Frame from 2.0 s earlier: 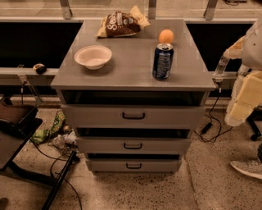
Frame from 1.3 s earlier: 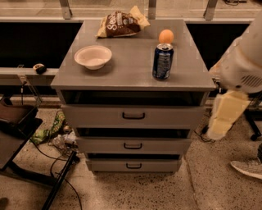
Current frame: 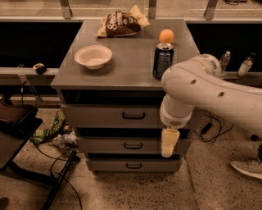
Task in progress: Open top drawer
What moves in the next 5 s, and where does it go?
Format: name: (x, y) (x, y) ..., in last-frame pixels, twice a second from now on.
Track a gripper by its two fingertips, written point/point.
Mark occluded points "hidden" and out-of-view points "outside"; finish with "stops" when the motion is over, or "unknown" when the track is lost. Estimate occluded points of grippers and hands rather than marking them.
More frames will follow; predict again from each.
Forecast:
grey drawer with black handle: (133, 106) (133, 106) (133, 106) (133, 107) (133, 108) (133, 109) (133, 110) (133, 111) (133, 111) (133, 111) (133, 113)
robot gripper with yellow fingers: (166, 155)/(172, 109) (166, 147)/(170, 104) (167, 140)/(170, 105) (168, 133)/(171, 109) (170, 126)/(171, 112) (172, 122)/(173, 114) (173, 123)/(173, 115) (172, 125)/(173, 115) (171, 135)/(173, 112) (172, 145)/(174, 111) (176, 152)/(179, 119)

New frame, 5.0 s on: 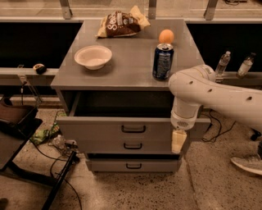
grey drawer with black handle: (133, 113) (133, 119) (133, 119) (133, 121) (133, 122) (133, 123) (133, 127) (133, 128) (133, 130) (133, 133) (133, 135)
robot gripper with yellow fingers: (176, 152)/(179, 119) (178, 151)/(180, 130) (179, 143)/(179, 132) (180, 146)/(180, 135) (181, 149)/(181, 137) (182, 151)/(182, 139) (186, 158)/(185, 146) (187, 160)/(186, 148) (188, 164)/(188, 151) (191, 168)/(190, 155) (194, 172)/(193, 160)

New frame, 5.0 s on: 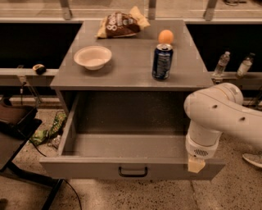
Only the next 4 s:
grey drawer with black handle: (133, 135) (133, 136) (133, 138) (133, 140) (133, 143) (134, 145) (134, 150) stops
robot gripper with yellow fingers: (194, 172)/(193, 160) (195, 174)/(194, 162) (198, 178)/(196, 165) (201, 182)/(199, 169) (204, 186)/(202, 173) (208, 193)/(206, 180) (214, 203)/(212, 190) stops

